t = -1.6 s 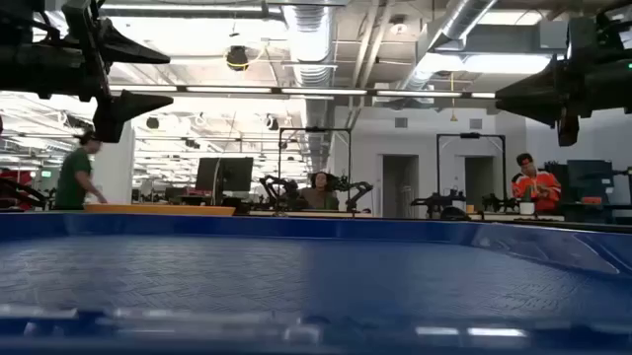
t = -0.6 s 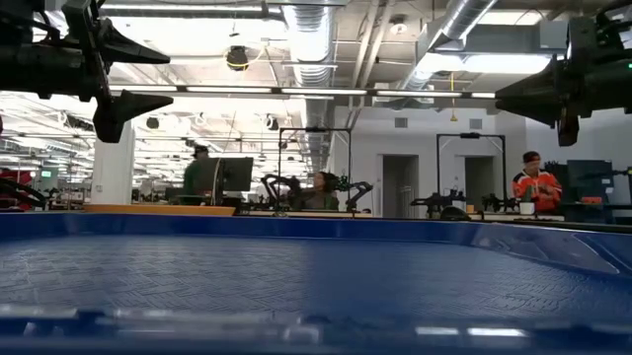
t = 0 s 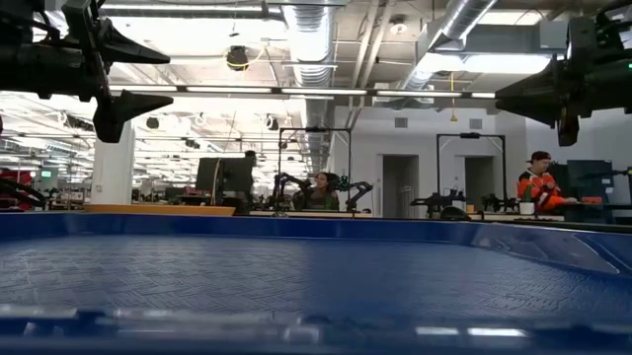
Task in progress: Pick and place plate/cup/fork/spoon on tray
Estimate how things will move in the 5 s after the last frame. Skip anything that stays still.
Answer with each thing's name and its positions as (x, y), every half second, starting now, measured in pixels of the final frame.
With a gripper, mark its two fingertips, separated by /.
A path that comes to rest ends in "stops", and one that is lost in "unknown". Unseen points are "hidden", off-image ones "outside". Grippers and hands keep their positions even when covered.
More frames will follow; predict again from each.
robot's left gripper: (173, 103)/(170, 67) (173, 104)/(171, 67) (172, 108)/(173, 70) (171, 95)/(170, 56) (169, 0)/outside (168, 2)/outside (148, 24)/outside outside outside outside outside
robot's right gripper: (495, 98)/(496, 108) (495, 101)/(496, 110) (495, 96)/(495, 109) (500, 54)/(499, 70) outside outside (360, 32)/(381, 56) (305, 43)/(320, 76) (315, 30)/(328, 65) (310, 24)/(323, 60) (310, 27)/(323, 62)

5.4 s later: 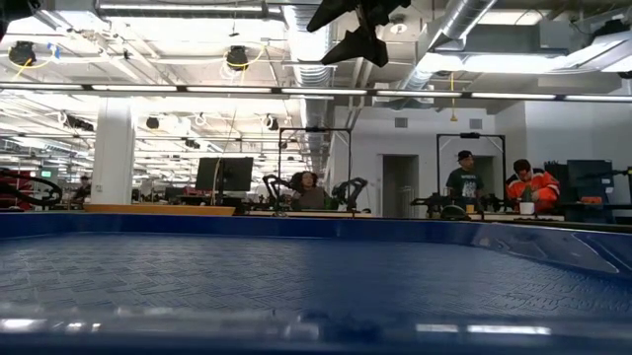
amber faceted cup: hidden hidden hidden (10, 32) (38, 47) (72, 67) (89, 91) (106, 108) (111, 119) (97, 133) (79, 143)
robot's left gripper: outside outside outside outside (49, 8)/(49, 8) (74, 39)/(74, 39) (83, 68)/(83, 68) (114, 91)/(114, 91) (117, 94)/(117, 94) (106, 111)/(106, 111) (93, 122)/(92, 121)
robot's right gripper: (309, 27)/(323, 62) (309, 27)/(323, 62) (310, 29)/(323, 62) (313, 31)/(326, 64) outside outside outside outside stops

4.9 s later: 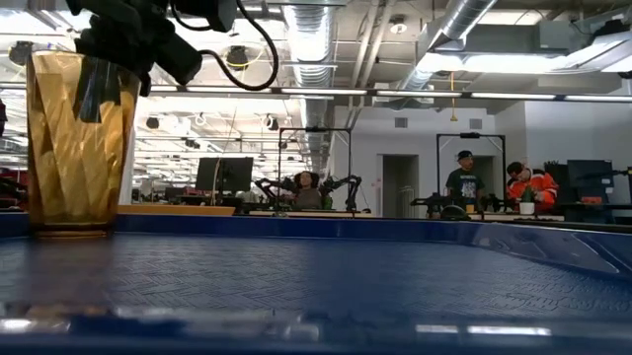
orange plate: (160, 211) (160, 211) (160, 211) (160, 211) (160, 211) (160, 211) (165, 211) (186, 211) (209, 197) (220, 166) (230, 138)
robot's left gripper: (91, 122)/(90, 121) (114, 118)/(110, 112) (151, 78)/(159, 69) (128, 116)/(151, 119) (92, 162)/(125, 168) (80, 191)/(118, 189) (88, 216)/(123, 213) (126, 221)/(127, 220) (144, 199)/(144, 199) (163, 157)/(163, 157) (179, 128)/(179, 128)
robot's right gripper: outside outside outside outside outside outside outside outside outside (342, 27)/(358, 51) (298, 59)/(315, 83)

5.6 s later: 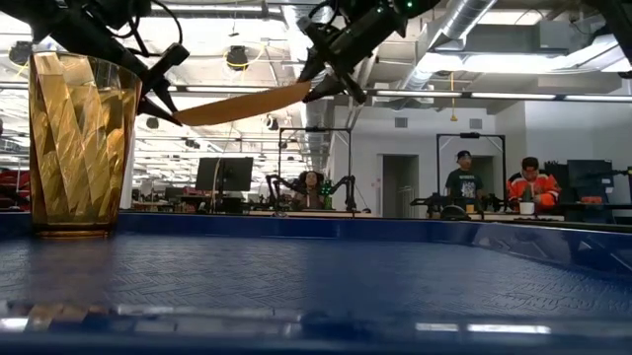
orange plate: (242, 106) (253, 71) (307, 13) (348, 0) hidden (286, 1) (260, 6) (233, 12) (211, 43) (195, 113) (179, 184)
robot's left gripper: (185, 122)/(185, 122) (198, 108)/(204, 100) (213, 78)/(223, 48) (213, 65)/(222, 37) (196, 37)/(209, 13) stops
robot's right gripper: (294, 88)/(303, 98) (303, 78)/(304, 78) (342, 27)/(342, 27) outside (381, 1)/(381, 2) (379, 9)/(379, 9) (349, 3)/(349, 3) (314, 86)/(315, 86) (343, 137)/(344, 140) (354, 157)/(359, 162) (348, 150)/(366, 172)

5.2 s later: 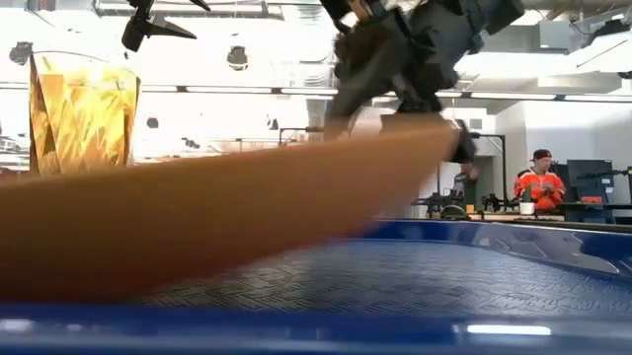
orange plate: (173, 212) (164, 220) (155, 228) (141, 234) (99, 233) (73, 230) stops
robot's left gripper: (197, 37)/(209, 13) (197, 38)/(209, 14) (196, 40)/(208, 15) (191, 47)/(205, 24) (189, 51)/(203, 28) (189, 51)/(203, 28) (194, 44)/(207, 19) (192, 48)/(206, 24) (208, 60)/(222, 36) (238, 50)/(250, 26) (235, 41)/(245, 14)
robot's right gripper: (325, 130)/(355, 172) (314, 83)/(345, 139) (500, 132)/(501, 134) (449, 228)/(449, 229) (367, 203)/(367, 203) (381, 165)/(382, 169) (371, 83)/(386, 108) (305, 162)/(330, 176) (337, 140)/(360, 150) (396, 127)/(422, 133) (368, 196)/(397, 204)

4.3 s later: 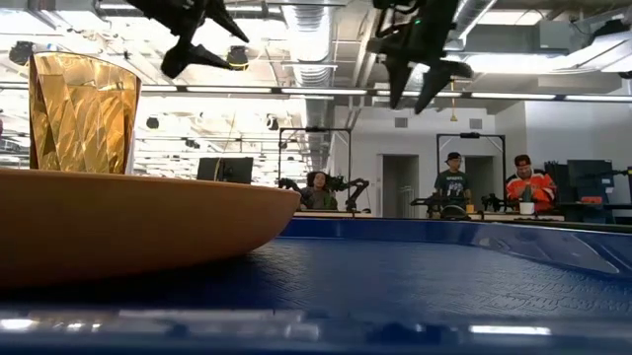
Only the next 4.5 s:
fork with wooden handle: hidden hidden hidden hidden hidden hidden (365, 157) (440, 116) (525, 172) (547, 208)
robot's left gripper: (235, 66)/(248, 42) (240, 36)/(249, 9) (226, 40)/(236, 12) (219, 40)/(229, 13) (218, 41)/(228, 15) (217, 43)/(228, 17) (216, 44)/(227, 18) (215, 47)/(227, 21) (211, 52)/(225, 29) (209, 54)/(223, 31)
robot's right gripper: (390, 110)/(414, 116) (380, 167)/(407, 175) (342, 206)/(372, 219) (325, 207)/(355, 215) (323, 224)/(353, 232) (339, 230)/(343, 231) (351, 185)/(355, 186) (427, 109)/(435, 112) (533, 171)/(549, 179) (556, 215)/(577, 223)

